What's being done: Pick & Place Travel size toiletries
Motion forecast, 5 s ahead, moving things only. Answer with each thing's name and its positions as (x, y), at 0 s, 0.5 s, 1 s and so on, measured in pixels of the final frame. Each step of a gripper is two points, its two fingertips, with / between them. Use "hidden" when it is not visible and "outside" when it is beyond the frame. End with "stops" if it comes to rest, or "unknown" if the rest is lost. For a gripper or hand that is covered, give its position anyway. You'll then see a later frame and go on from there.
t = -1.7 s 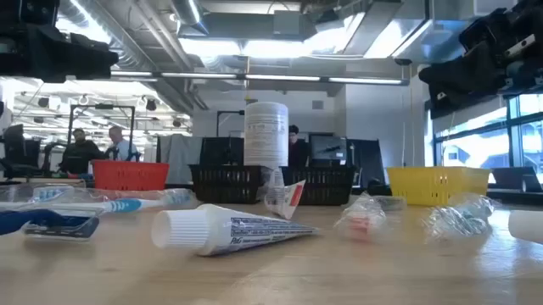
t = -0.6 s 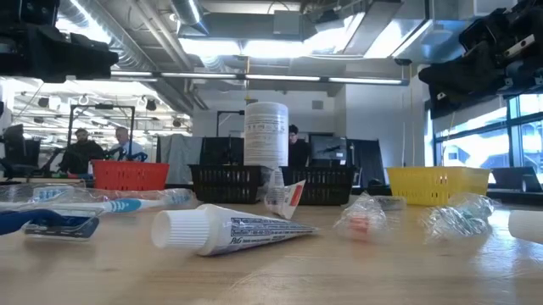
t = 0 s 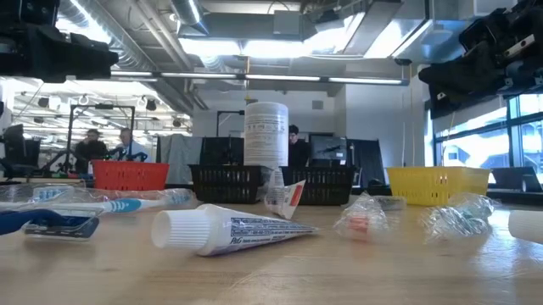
robot's left gripper: (116, 59)/(108, 59) (116, 59)/(108, 59) (119, 57)/(111, 56) (118, 48)/(110, 46) (115, 11)/(106, 5) (142, 13)/(134, 4) (144, 75)/(142, 63) (62, 129)/(64, 116) (25, 172)/(27, 167) outside outside
robot's right gripper: (421, 73)/(419, 75) (421, 73)/(419, 74) (420, 72)/(418, 73) (405, 72)/(404, 73) (416, 58)/(409, 65) (404, 29)/(395, 42) (359, 47)/(354, 58) (345, 68)/(341, 78) (344, 71)/(340, 80) stops

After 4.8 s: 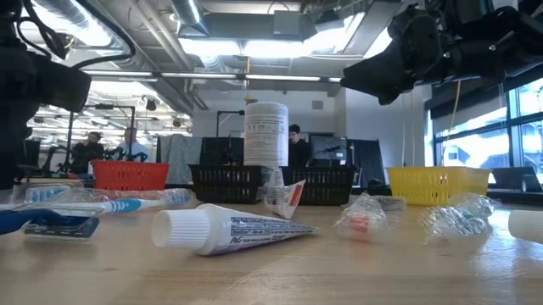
wrapped blue and white toothbrush: (17, 196) (32, 193) (47, 191) (126, 139) (154, 126) (146, 140) (138, 154) (132, 165) hidden hidden hidden
robot's left gripper: (5, 195)/(5, 191) outside (70, 195)/(71, 194) (161, 126)/(162, 125) (173, 116)/(174, 116) (156, 135)/(157, 135) (131, 164)/(134, 165) (138, 165)/(148, 165) (179, 134)/(186, 134) (151, 141)/(155, 135) outside
robot's right gripper: (342, 74)/(340, 82) (343, 73)/(340, 82) (343, 74)/(340, 82) (343, 74)/(340, 83) (343, 74)/(340, 83) (343, 78)/(341, 88) (344, 82)/(342, 91) (344, 82)/(342, 91) (345, 83)/(342, 93) (348, 84)/(344, 92) (353, 84)/(346, 97)

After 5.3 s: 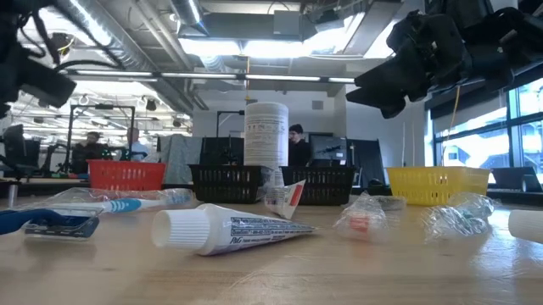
small clear plastic packet: hidden hidden hidden (45, 169) (153, 104) (211, 110) (236, 145) hidden hidden hidden hidden
robot's left gripper: outside outside outside outside (160, 102)/(162, 97) (220, 102)/(222, 99) (239, 152)/(242, 150) (229, 188)/(234, 187) (244, 175)/(249, 174) (277, 146)/(281, 142) (285, 127)/(285, 119)
robot's right gripper: (354, 83)/(346, 97) (353, 84)/(346, 97) (353, 83)/(346, 97) (353, 84)/(346, 96) (351, 85)/(345, 97) (355, 82)/(347, 93) (342, 100)/(338, 106) (321, 126)/(317, 130) (330, 137)/(323, 141) (351, 145)/(339, 148) (381, 132)/(361, 140)

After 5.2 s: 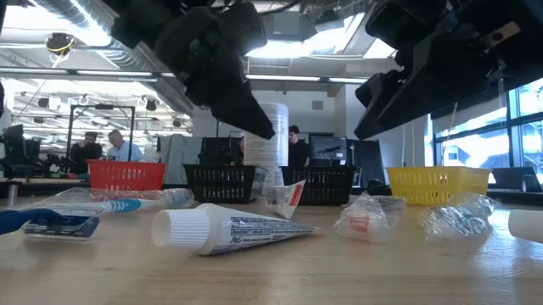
red and white toothpaste tube: (284, 199) (284, 199) (284, 199) (293, 170) (305, 134) (324, 109) (323, 139) (323, 159) (320, 159) hidden hidden
robot's left gripper: (272, 136)/(269, 131) (280, 151)/(267, 156) (289, 203)/(266, 213) (279, 214)/(265, 220) (280, 194)/(276, 196) (328, 113)/(328, 113) (326, 154)/(327, 155) (314, 169)/(316, 169) (311, 172)/(313, 173) (315, 162)/(319, 162) (292, 115)/(295, 113)
robot's right gripper: (380, 126)/(358, 135) (376, 118)/(349, 133) (392, 131)/(367, 145) (403, 131)/(375, 146) (427, 148)/(399, 163) (513, 185)/(481, 196) (465, 161)/(452, 163) (461, 169)/(450, 170) (450, 158)/(441, 160) (439, 146)/(429, 151) (430, 133)/(416, 142)

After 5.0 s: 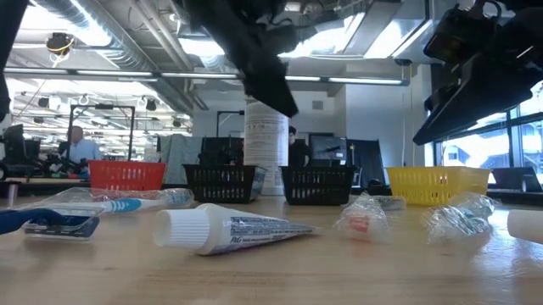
robot's left gripper: (292, 115)/(295, 113) (249, 99)/(251, 96) (224, 103)/(223, 100) (221, 102)/(217, 98) (223, 103)/(223, 100) stops
robot's right gripper: (430, 133)/(416, 142) (432, 129)/(415, 141) (423, 119)/(405, 131) (433, 143)/(410, 154) (458, 136)/(427, 150) (437, 68)/(408, 88) (467, 63)/(419, 98) outside outside outside (536, 178)/(527, 177)

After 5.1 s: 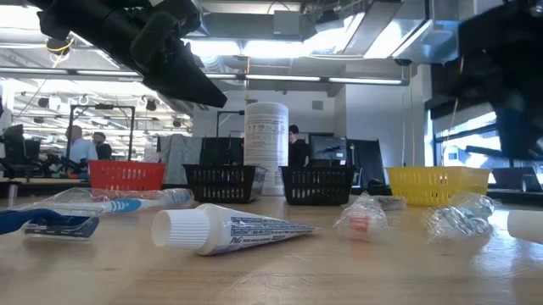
dark disposable razor: (508, 154) (468, 137) (459, 148) (458, 164) hidden hidden hidden hidden hidden hidden hidden
robot's left gripper: (225, 105)/(226, 103) (225, 105)/(226, 103) (225, 103)/(226, 102) (225, 103)/(225, 101) (225, 103)/(226, 101) (225, 103)/(226, 101) (222, 109)/(223, 105) (179, 146)/(182, 141) (148, 174)/(151, 165) (136, 216)/(139, 216) (145, 208)/(146, 208)
robot's right gripper: (513, 157)/(507, 156) (463, 134)/(460, 133) (427, 144)/(425, 143) (445, 178)/(442, 178) (444, 190)/(434, 186) (400, 147)/(395, 147) (403, 125)/(398, 128) (389, 113)/(379, 119) (384, 114)/(373, 121) stops

